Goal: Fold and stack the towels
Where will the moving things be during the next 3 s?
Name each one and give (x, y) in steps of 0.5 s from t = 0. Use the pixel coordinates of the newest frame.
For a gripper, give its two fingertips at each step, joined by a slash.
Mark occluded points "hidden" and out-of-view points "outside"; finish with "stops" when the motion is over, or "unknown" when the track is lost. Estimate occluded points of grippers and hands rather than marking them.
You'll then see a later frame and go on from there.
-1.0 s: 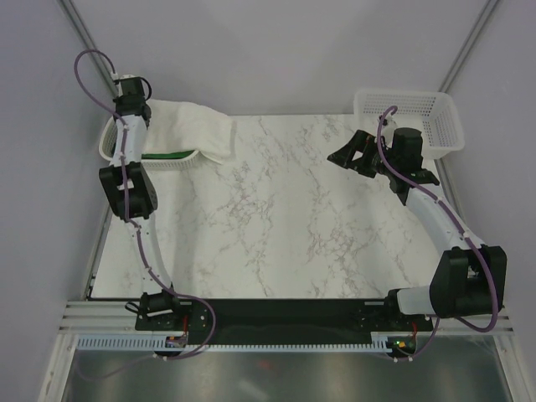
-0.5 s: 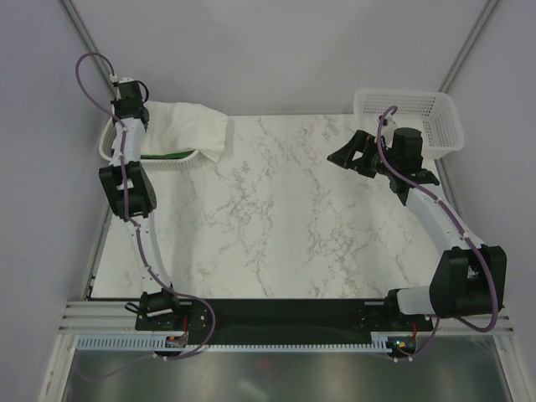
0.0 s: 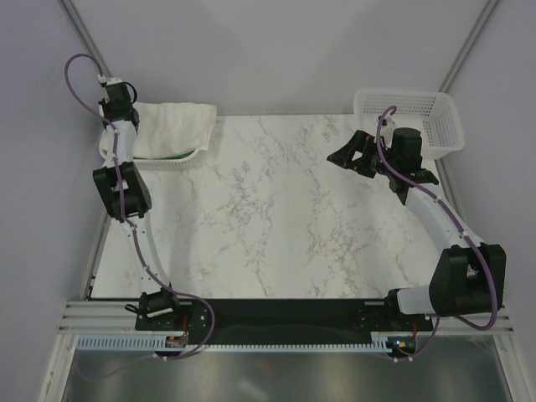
robot's left gripper: (110, 126)/(110, 126) (108, 123)/(124, 121) (130, 107)/(151, 105) (190, 131)/(209, 129) (194, 133)/(219, 128) (232, 171)/(254, 179) (219, 176)/(239, 191)
robot's right gripper: (329, 158)/(346, 165) (328, 160)/(345, 166) (329, 160)/(345, 167) (331, 158)/(348, 164) (339, 157)/(359, 165) (354, 160)/(376, 167) (356, 175)/(380, 178)

